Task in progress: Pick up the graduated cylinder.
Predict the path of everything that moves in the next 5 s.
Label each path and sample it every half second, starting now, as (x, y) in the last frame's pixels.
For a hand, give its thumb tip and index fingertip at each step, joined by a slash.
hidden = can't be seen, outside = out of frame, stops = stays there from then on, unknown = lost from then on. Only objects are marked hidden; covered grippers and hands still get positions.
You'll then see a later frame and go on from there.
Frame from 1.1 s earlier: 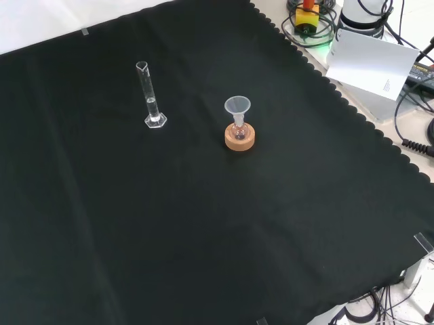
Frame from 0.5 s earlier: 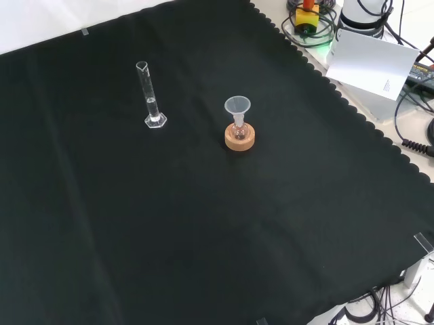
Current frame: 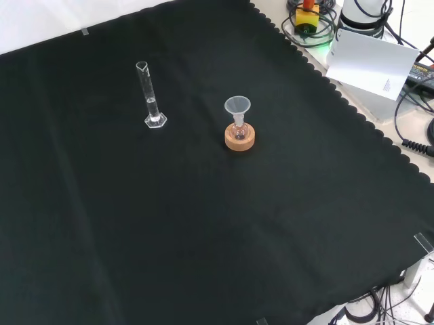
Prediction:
five-fingered robot hand: outside outside (174, 15)/(133, 3) (163, 32)/(119, 20) (156, 36)/(111, 24) (155, 44)/(113, 34) (159, 56)/(121, 50) (162, 67)/(126, 64) (165, 76)/(128, 75) (167, 84)/(130, 85) (167, 90)/(131, 93)

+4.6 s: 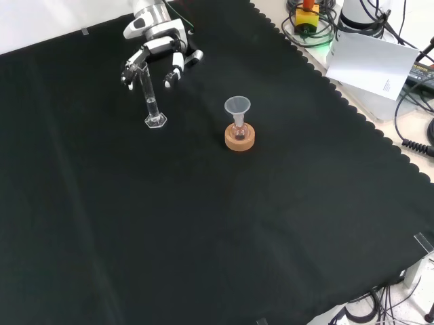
glass graduated cylinder: (150, 97) (150, 97) (150, 97) (150, 97) (150, 97) (150, 97) (150, 97) (150, 97) (148, 94) (152, 87) (159, 77)
five-fingered robot hand: (167, 86)/(130, 87) (166, 91)/(132, 94) (165, 96)/(133, 100) (162, 99)/(135, 103) (160, 100)/(137, 105) (159, 100)/(138, 106) (159, 100)/(139, 106) (157, 99)/(141, 106) (155, 98)/(141, 104) (160, 93)/(144, 98) (167, 86)/(150, 89)

